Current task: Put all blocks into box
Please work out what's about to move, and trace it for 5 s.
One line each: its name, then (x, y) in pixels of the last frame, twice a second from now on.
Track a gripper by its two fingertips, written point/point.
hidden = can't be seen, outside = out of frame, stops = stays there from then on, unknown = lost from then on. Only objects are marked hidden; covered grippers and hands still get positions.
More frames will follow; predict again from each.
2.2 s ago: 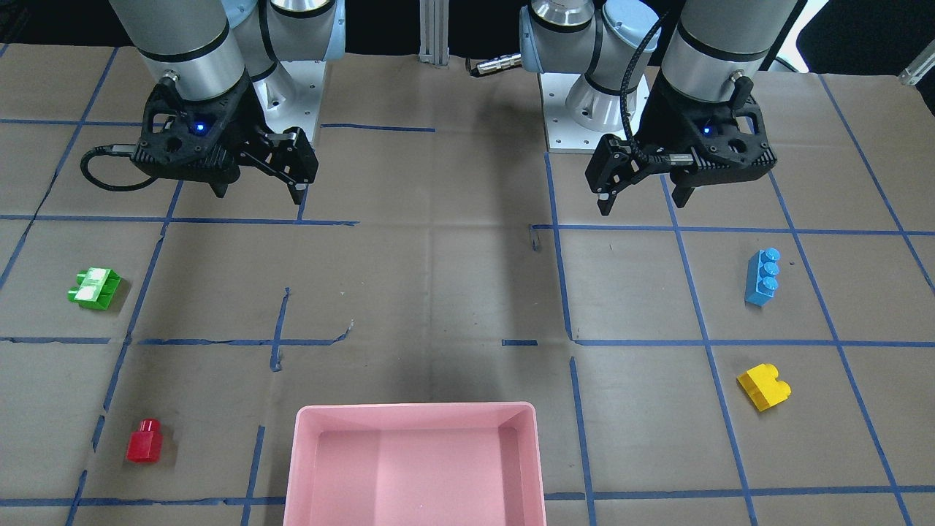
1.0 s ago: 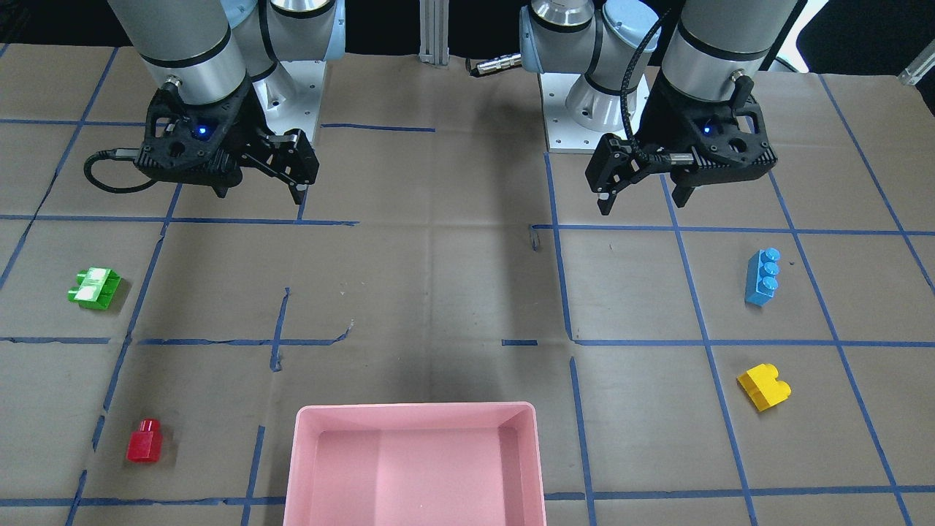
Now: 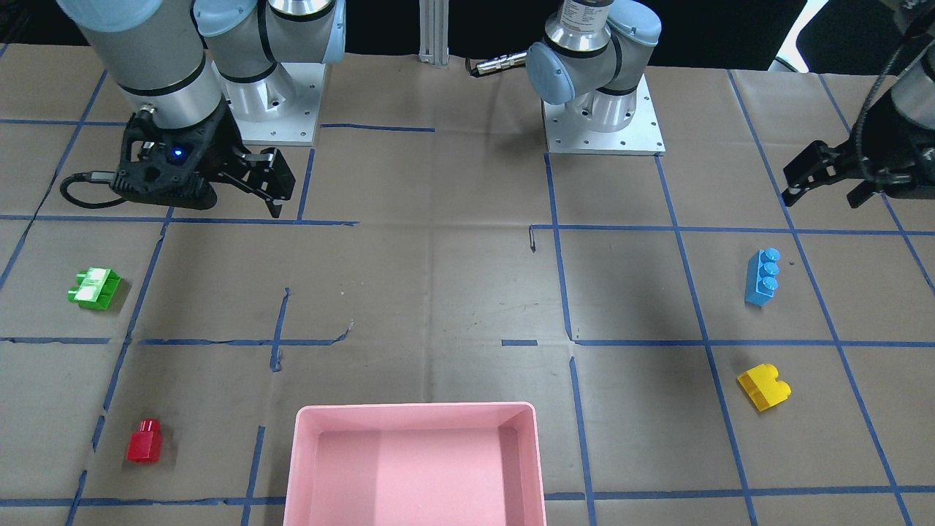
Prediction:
green block: (95, 288) (95, 288) (95, 288) (95, 288) (95, 288) (95, 288) (95, 288) (93, 289) (92, 289) (77, 278) (62, 267)
blue block: (763, 276) (763, 276) (763, 276) (763, 276) (763, 276) (763, 276) (770, 276) (793, 276) (815, 276) (786, 297) (756, 318)
robot's left gripper: (843, 205)/(783, 204) (890, 189)/(832, 184) (869, 221)/(813, 211) (829, 261)/(777, 247) (799, 287)/(750, 272) (784, 296)/(738, 280) (770, 293)/(741, 283) (769, 291)/(751, 285) (816, 290)/(796, 286) (868, 281)/(843, 279) (810, 318)/(783, 318)
robot's right gripper: (274, 209)/(204, 202) (164, 215)/(94, 217) (94, 233)/(34, 234) (101, 252)/(46, 251) (100, 270)/(48, 267) (101, 274)/(49, 271) (105, 281)/(53, 279) (111, 285)/(61, 283) (108, 287)/(71, 286) (85, 283)/(49, 282) (71, 260)/(30, 263)

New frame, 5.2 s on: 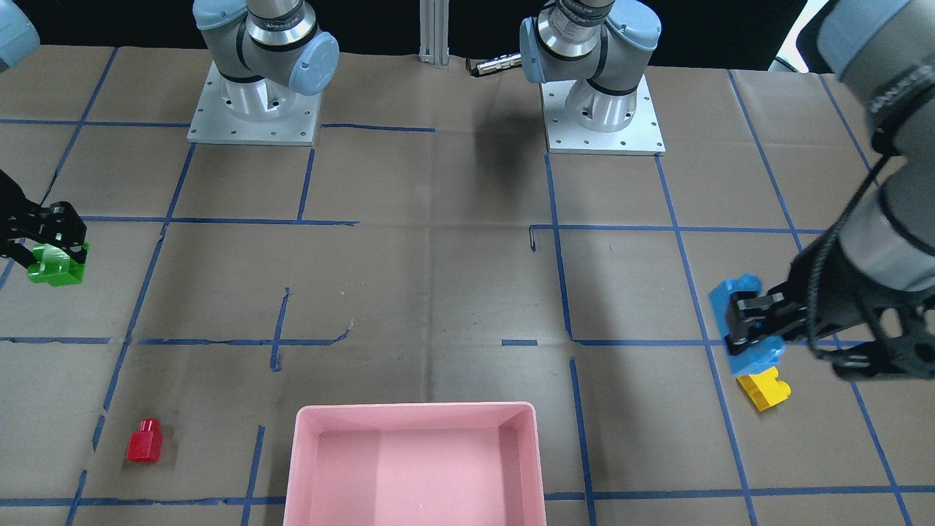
green block: (57, 263) (126, 300) (183, 361) (240, 408) (298, 447) (361, 473) (401, 495) (393, 512) (389, 523) stops
blue block: (747, 324) (567, 406) (514, 457) (489, 477) (478, 484) stops
robot's left gripper: (759, 346)/(731, 347) (590, 423)/(560, 427) (527, 481)/(499, 485) (496, 497)/(470, 501) (536, 493)/(473, 502) (662, 456)/(583, 467) (791, 437)/(716, 447) (878, 408)/(818, 431) (894, 366)/(844, 393) (848, 349)/(805, 374) (808, 360)/(767, 383)
robot's right gripper: (80, 258)/(36, 263) (145, 289)/(100, 304) (201, 350)/(157, 374) (269, 395)/(229, 427) (316, 424)/(276, 458) (386, 453)/(346, 488) (436, 459)/(381, 510) (415, 450)/(354, 503) (244, 404)/(167, 441) (154, 376)/(82, 397) (158, 408)/(96, 416)

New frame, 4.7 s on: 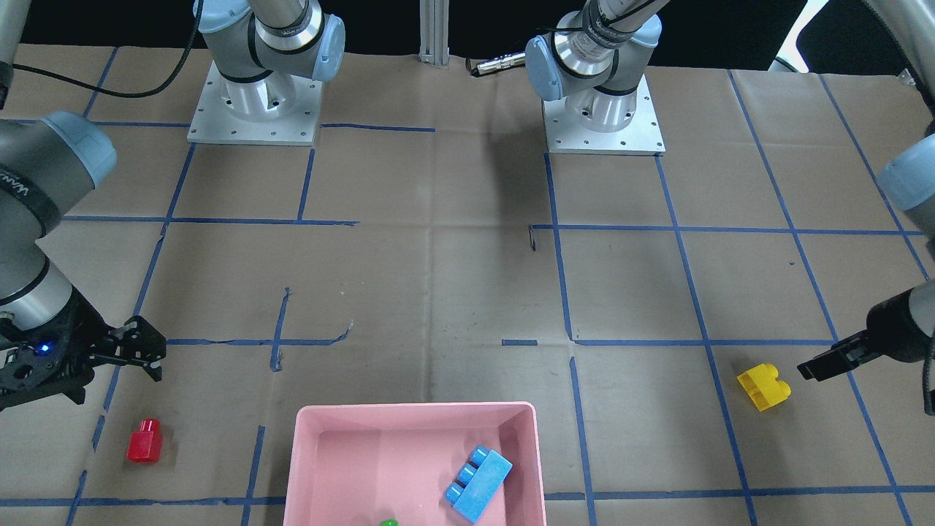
red block: (145, 441) (145, 441) (145, 441) (144, 421) (142, 390) (212, 404) (318, 441) (367, 462) (402, 475) (412, 472) (415, 470)
yellow block: (764, 386) (764, 386) (764, 386) (763, 386) (762, 386) (771, 386) (786, 387) (853, 371) (866, 371) (772, 406) (642, 432)
robot's left gripper: (829, 352)/(786, 376) (804, 369)/(764, 391) (791, 382)/(753, 404) (786, 379)/(748, 401) (780, 381)/(749, 398) (778, 383)/(753, 396) (806, 383)/(779, 397) (893, 377)/(859, 388) (903, 365)/(860, 370) (816, 407)/(767, 405) (661, 446)/(613, 441)
robot's right gripper: (153, 383)/(84, 399) (161, 420)/(101, 428) (163, 444)/(111, 451) (151, 446)/(126, 450) (150, 401)/(125, 404) (244, 377)/(220, 383) (337, 443)/(312, 451) (380, 478)/(345, 490) (394, 465)/(329, 488) (356, 453)/(288, 476) (240, 350)/(166, 369)

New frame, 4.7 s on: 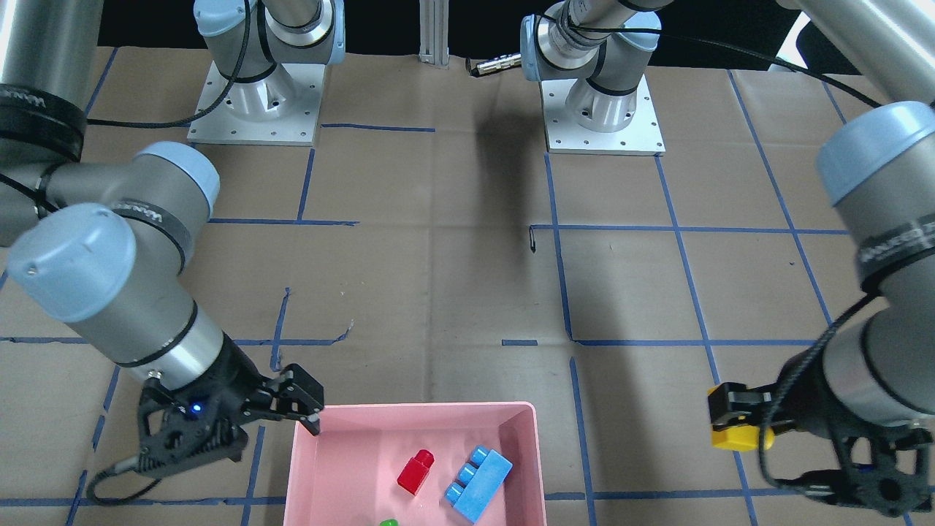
yellow block: (741, 418) (592, 440) (494, 454) hidden hidden hidden (450, 459) stops
robot's left gripper: (767, 424)/(718, 421) (608, 452)/(560, 447) (511, 458)/(466, 453) (495, 484)/(452, 480) (513, 483)/(450, 478) (580, 424)/(504, 419) (679, 292)/(604, 285) (668, 227)/(598, 222) (663, 216)/(593, 209) stops
robot's right gripper: (317, 430)/(246, 453) (216, 303)/(140, 316) (262, 181)/(189, 187) (319, 152)/(249, 154) (323, 151)/(256, 154) (322, 152)/(254, 154) (299, 163)/(231, 164) (281, 165)/(212, 167) stops

